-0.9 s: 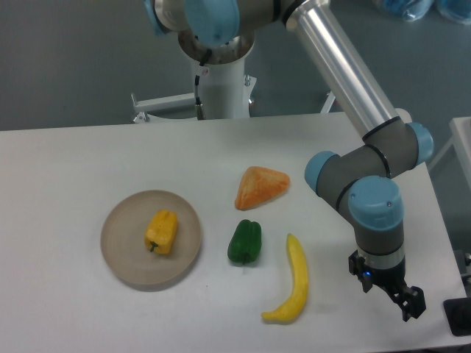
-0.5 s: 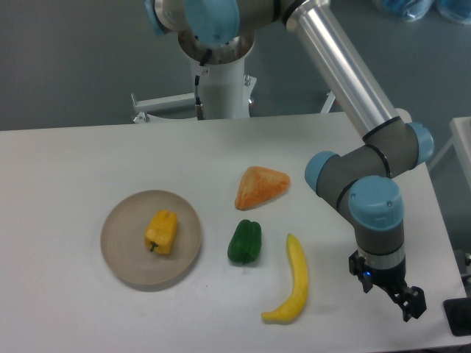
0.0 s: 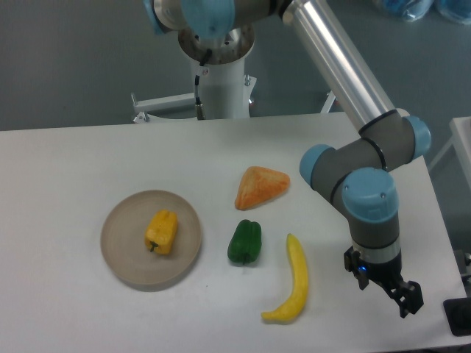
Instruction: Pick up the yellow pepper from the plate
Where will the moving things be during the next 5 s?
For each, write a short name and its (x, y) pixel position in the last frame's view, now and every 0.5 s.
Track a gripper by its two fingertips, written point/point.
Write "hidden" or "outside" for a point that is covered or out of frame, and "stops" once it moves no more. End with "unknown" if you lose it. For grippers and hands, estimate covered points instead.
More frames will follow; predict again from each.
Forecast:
yellow pepper: (161, 232) (161, 232) (161, 232) (161, 232) (161, 232) (161, 232) (161, 232) (161, 233) (172, 235) (261, 211) (330, 205)
gripper: (408, 316)/(367, 289) (386, 273)/(342, 253) (305, 241)/(260, 233) (223, 231)/(182, 225) (188, 224)/(150, 214) (182, 227)/(146, 216) (182, 231)/(146, 220) (173, 232)/(155, 226) (175, 237)/(156, 231) (276, 209)/(256, 201) (350, 204)/(331, 195)

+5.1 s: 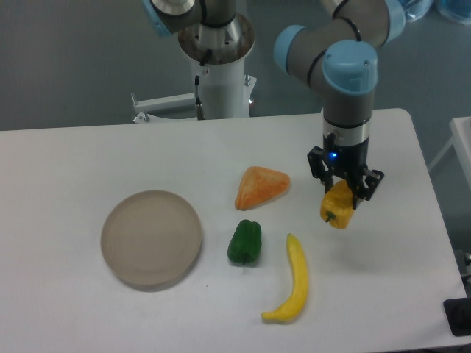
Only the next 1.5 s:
yellow pepper: (338, 204) (346, 210) (349, 211) (350, 212)
gripper: (354, 205)/(334, 196) (357, 210)/(337, 201) (362, 212)/(342, 203) (363, 213)/(343, 204)

